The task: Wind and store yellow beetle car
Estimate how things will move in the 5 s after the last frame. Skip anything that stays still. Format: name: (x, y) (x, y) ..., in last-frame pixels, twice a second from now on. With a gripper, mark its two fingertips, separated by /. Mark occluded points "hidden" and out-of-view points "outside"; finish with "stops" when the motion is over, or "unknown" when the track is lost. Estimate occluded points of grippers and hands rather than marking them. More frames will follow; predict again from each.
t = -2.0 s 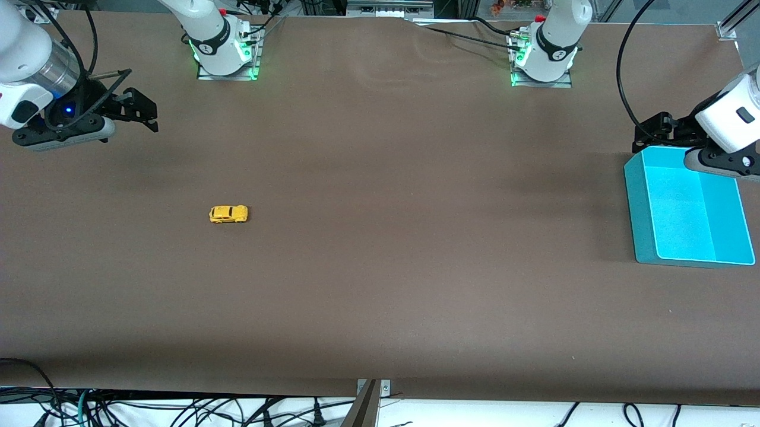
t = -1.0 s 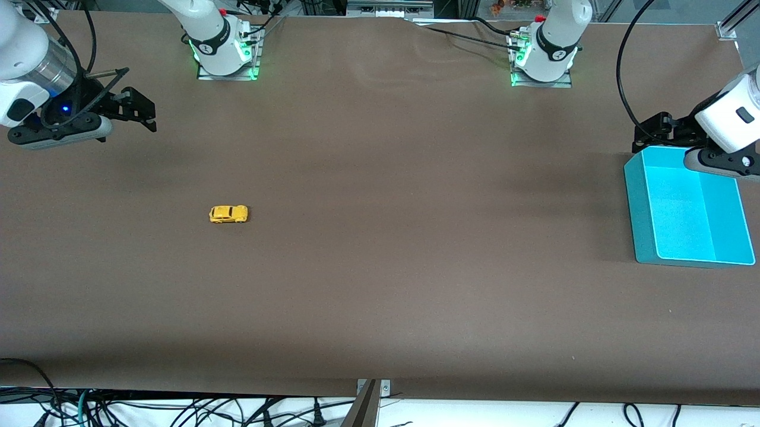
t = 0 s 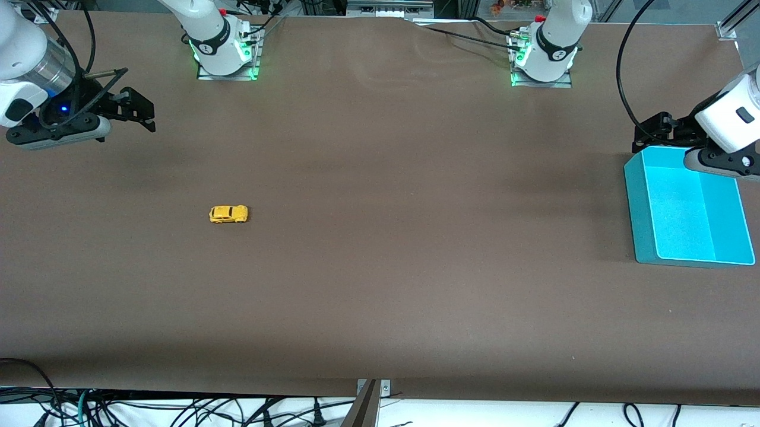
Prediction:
robot's left gripper: (636, 148)/(684, 157) (636, 148)/(684, 157) (636, 148)/(684, 157) (636, 148)/(684, 157) (637, 148)/(685, 157) (636, 148)/(684, 157) (635, 148)/(683, 157) (635, 148)/(683, 158) (635, 145)/(677, 169) (638, 140)/(670, 175) (638, 141)/(659, 181)
robot's right gripper: (105, 138)/(151, 128) (105, 138)/(151, 128) (105, 138)/(151, 128) (105, 138)/(151, 128) (105, 138)/(151, 128) (105, 138)/(151, 128) (117, 157)/(161, 148) (143, 186)/(183, 176) (170, 206)/(205, 191) (187, 219)/(210, 191) (212, 233)/(219, 202)

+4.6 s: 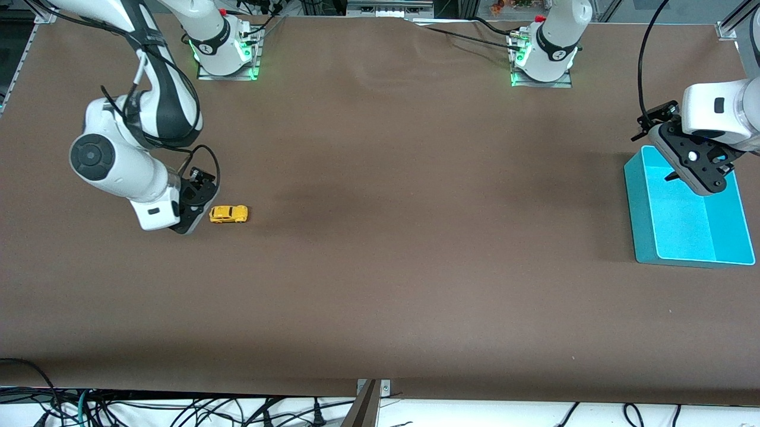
yellow beetle toy car: (229, 213) (229, 213) (229, 213) (232, 212) (245, 209) (245, 209) (245, 209) (245, 209) (245, 208) (245, 208) (228, 210)
robot's left gripper: (638, 139)/(669, 175) (637, 141)/(657, 182) (634, 148)/(644, 190) stops
robot's right gripper: (191, 221)/(212, 192) (214, 234)/(220, 203) (224, 225)/(227, 196) (229, 218)/(230, 204) (243, 216)/(243, 203) (243, 216)/(243, 203) (244, 217)/(243, 203) (243, 217)/(243, 203) (242, 221)/(242, 198) (242, 217)/(242, 204) (235, 218)/(236, 205)

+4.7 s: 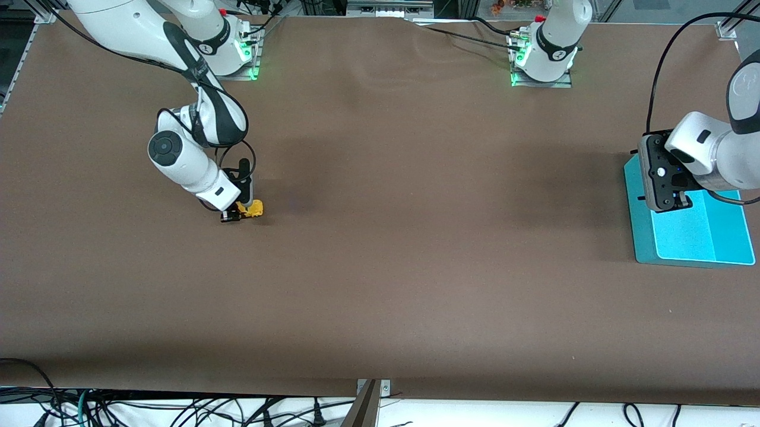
yellow beetle toy car: (245, 209) (216, 210) (187, 212) (159, 213) (158, 213) (162, 211) (199, 207) (281, 199) (454, 183) (584, 169) (604, 166)
robot's left gripper: (636, 154)/(643, 196) (636, 154)/(642, 196) (636, 154)/(642, 196) (635, 155)/(642, 196) (634, 156)/(639, 197) (634, 156)/(638, 198) (632, 156)/(637, 198) (627, 157)/(631, 199) (619, 166)/(623, 207) (610, 171)/(616, 209) (608, 161)/(614, 196)
robot's right gripper: (242, 217)/(242, 204) (224, 219)/(225, 206) (189, 222)/(189, 208) (154, 222)/(156, 208) (154, 222)/(155, 208) (160, 222)/(161, 206) (160, 224)/(160, 204) (143, 234)/(143, 205) (90, 235)/(94, 200) (51, 217)/(73, 179) (51, 212)/(79, 176)

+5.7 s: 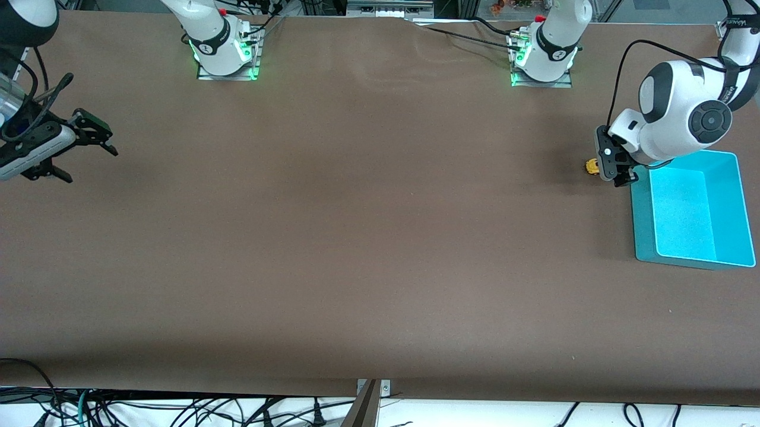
yellow beetle toy car: (604, 166) (604, 166) (604, 166) (604, 166) (604, 166) (606, 165) (605, 169) (614, 177) (672, 185) (705, 192) (698, 205)
robot's left gripper: (602, 145)/(608, 177) (595, 139)/(600, 168) (605, 142)/(610, 170) (606, 145)/(612, 173) (602, 148)/(609, 175) (602, 158)/(605, 171) (608, 159)/(611, 173) (609, 170)/(610, 185) (671, 178)/(672, 195) (705, 187)/(706, 203) (696, 200)/(698, 214)
robot's right gripper: (72, 179)/(113, 154) (79, 150)/(123, 138) (84, 143)/(128, 136) (82, 144)/(127, 137) (76, 145)/(122, 139) (75, 147)/(121, 140) (75, 147)/(121, 141) (76, 148)/(122, 141) stops

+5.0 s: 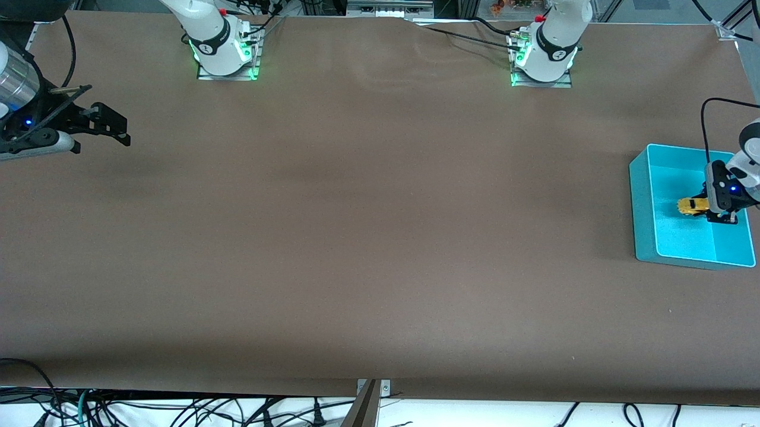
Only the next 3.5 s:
yellow beetle toy car: (697, 206) (688, 216) stops
robot's left gripper: (695, 201)/(697, 215) (686, 213)/(689, 227) (690, 213)/(695, 233) (698, 207)/(708, 238) (675, 188)/(696, 222) (628, 168)/(661, 197) (594, 157)/(635, 168) (605, 155)/(650, 159)

